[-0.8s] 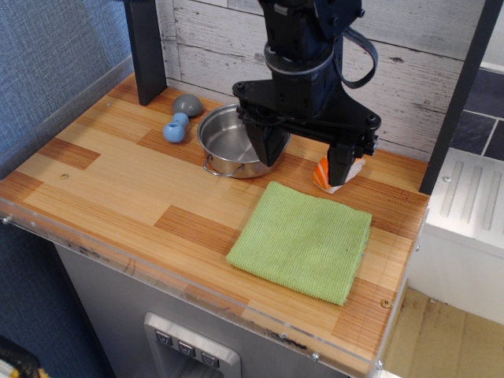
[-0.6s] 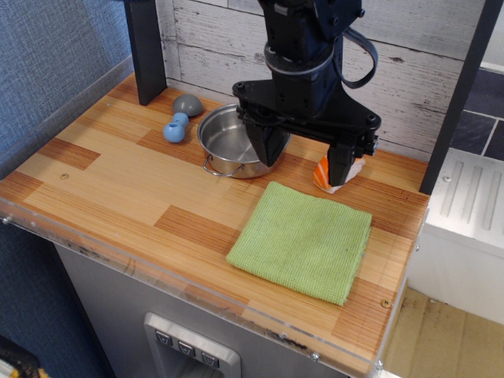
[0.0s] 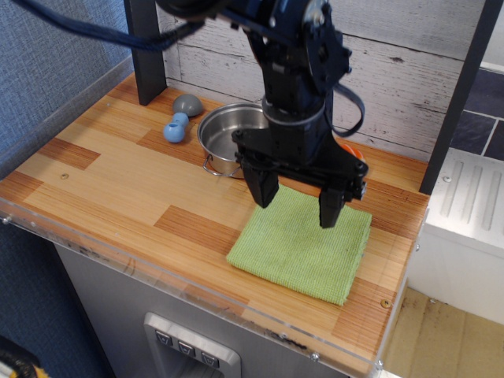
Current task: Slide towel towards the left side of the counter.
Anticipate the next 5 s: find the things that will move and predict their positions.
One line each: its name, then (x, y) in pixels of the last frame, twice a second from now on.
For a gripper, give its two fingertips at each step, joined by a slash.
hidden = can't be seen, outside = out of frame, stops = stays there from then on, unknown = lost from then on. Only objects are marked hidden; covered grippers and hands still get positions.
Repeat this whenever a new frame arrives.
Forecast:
green towel: (302, 242) (302, 242) (298, 243) (295, 245) (265, 236) (225, 222) (176, 201) (142, 186) (118, 177) stops
black robot gripper: (264, 207)/(327, 228) (258, 224)/(317, 244) (255, 233)/(313, 254) (252, 243)/(308, 263) (221, 239)/(277, 255) (182, 228)/(237, 239) (135, 209)/(188, 215) (102, 195)/(155, 198) (78, 184)/(131, 186) (79, 172)/(133, 172) (86, 146)/(144, 146)

